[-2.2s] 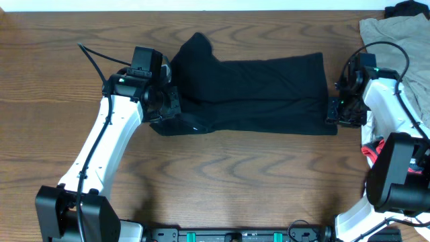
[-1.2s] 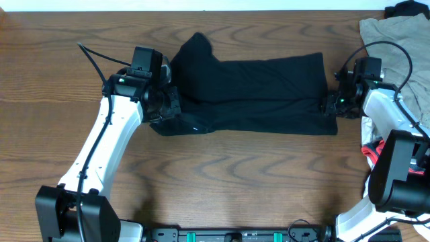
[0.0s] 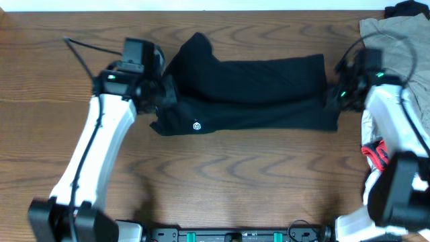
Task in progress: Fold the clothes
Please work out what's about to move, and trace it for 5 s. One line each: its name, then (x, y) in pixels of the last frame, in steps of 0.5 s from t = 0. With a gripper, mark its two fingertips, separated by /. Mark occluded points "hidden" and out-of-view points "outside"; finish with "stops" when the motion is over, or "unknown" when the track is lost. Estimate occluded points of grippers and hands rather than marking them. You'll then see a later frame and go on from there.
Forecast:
black polo shirt: (242, 92) (245, 68) (264, 116) (255, 120) (259, 74) (255, 39) (254, 77) (255, 96) (258, 93) (260, 91) (261, 91)
robot's left gripper: (171, 90)/(172, 90) (137, 52)/(138, 52) (99, 92)/(100, 93) (150, 20)/(151, 20) outside (159, 38)/(159, 38) (173, 111)/(173, 111) (191, 145)/(192, 145) (176, 102)/(177, 102) (187, 94)/(188, 94) (185, 100)/(186, 100)
robot's right gripper: (332, 96)/(332, 96) (383, 54)/(383, 54) (426, 70)/(426, 70) (377, 46)/(377, 46) (369, 4)/(369, 4) (370, 52)/(370, 52) (350, 119)/(350, 119) (342, 146)/(342, 146) (339, 120)/(339, 120) (340, 111)/(349, 113) (337, 124)/(353, 127)

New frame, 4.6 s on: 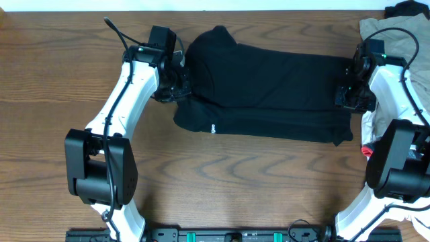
robot's left gripper: (187, 95)/(188, 95) (185, 100)/(186, 100) (185, 100)/(186, 100) (183, 100)/(184, 100) (171, 98)/(172, 98) (167, 98)/(168, 98) stops
robot's right gripper: (341, 108)/(350, 110) (334, 129)/(350, 132) (343, 131)/(343, 131) (356, 120)/(359, 120) (356, 121)/(366, 121) (336, 125)/(346, 126) (338, 123)/(338, 123) (350, 100)/(350, 100) (351, 100)/(363, 101) (338, 122)/(348, 123) (337, 133)/(340, 133)

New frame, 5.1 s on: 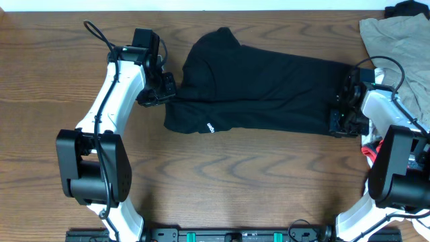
robot's left gripper: (167, 99)/(168, 99) (167, 99)/(168, 99) (167, 99)/(168, 99) (167, 99)/(168, 99) (176, 86)/(177, 86) (177, 58)/(184, 56) (173, 81)/(186, 77) (194, 94)/(206, 90) (204, 92)/(209, 90) (217, 78)/(217, 78) (215, 55)/(224, 52)
robot's right gripper: (339, 134)/(344, 135) (351, 135)/(362, 137) (355, 121)/(366, 124) (332, 114)/(340, 115) (327, 131)/(335, 133) (328, 133)/(336, 134) stops

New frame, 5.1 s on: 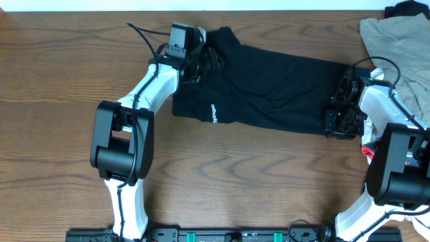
black polo shirt: (262, 87) (259, 87) (252, 89) (240, 93) stops
robot's left gripper: (213, 65)/(223, 61) (195, 99)/(205, 97) (179, 107)/(188, 106) (164, 119)/(171, 118) stops
robot's right gripper: (329, 136)/(337, 138) (329, 136)/(337, 138) (328, 142)/(337, 144) (321, 140)/(332, 143) (277, 106)/(294, 92) (267, 107)/(278, 90) (267, 109)/(271, 101) (276, 89)/(286, 82) (282, 92)/(292, 87) (273, 110)/(282, 106) (296, 127)/(306, 124)

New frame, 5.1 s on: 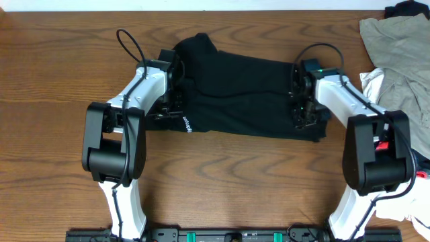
black polo shirt: (240, 93) (241, 95) (242, 96) (244, 100) (245, 100) (243, 100) (242, 100) (239, 107) stops
robot's left gripper: (164, 117)/(172, 116) (164, 118)/(171, 118) (162, 123)/(170, 122) (159, 134)/(167, 134) (155, 127)/(163, 127) (143, 79)/(158, 78) (159, 96)/(172, 95) (156, 126)/(170, 127) (155, 112)/(171, 112) (140, 52)/(165, 47) (162, 55)/(181, 48)
robot's right gripper: (300, 128)/(311, 126) (310, 132)/(321, 131) (315, 135)/(327, 134) (326, 140)/(339, 140) (327, 139)/(340, 140) (326, 139)/(339, 140) (330, 111)/(348, 113) (329, 113)/(347, 115) stops

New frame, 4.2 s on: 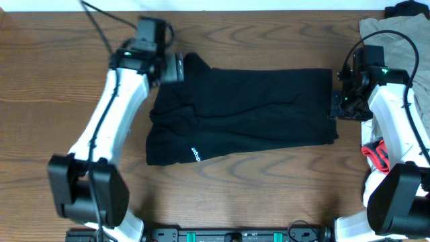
robot's left gripper: (147, 67)/(176, 66) (145, 51)/(167, 44) (169, 63)/(187, 56) (177, 64)/(184, 62) (178, 68)/(179, 68) (175, 60)/(175, 60) (175, 62)/(175, 61) (173, 63)/(173, 63) (173, 63)/(173, 63) (173, 64)/(173, 64) (169, 70)/(170, 70)
robot's right gripper: (329, 113)/(347, 115) (327, 115)/(345, 117) (327, 116)/(345, 118) (327, 116)/(345, 118) (327, 114)/(345, 116) (326, 70)/(352, 74) (308, 71)/(331, 74) (314, 71)/(337, 75) (316, 70)/(330, 72) (322, 74)/(322, 74) (339, 66)/(339, 66)

